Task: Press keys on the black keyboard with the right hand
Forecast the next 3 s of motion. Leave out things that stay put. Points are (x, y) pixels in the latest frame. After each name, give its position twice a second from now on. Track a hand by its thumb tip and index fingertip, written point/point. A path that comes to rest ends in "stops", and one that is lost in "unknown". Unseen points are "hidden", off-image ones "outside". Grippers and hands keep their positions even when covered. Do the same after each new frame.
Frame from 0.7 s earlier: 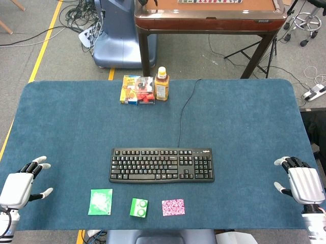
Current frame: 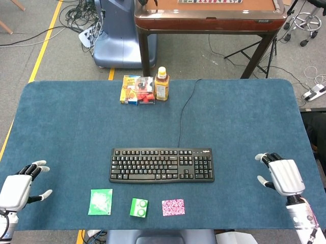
right robot hand: (258, 177)/(256, 158) (231, 165)/(221, 148) (201, 162)/(190, 149) (186, 165)/(176, 155) (181, 169)/(171, 159) (180, 169)/(171, 160) (193, 166)/(182, 155)

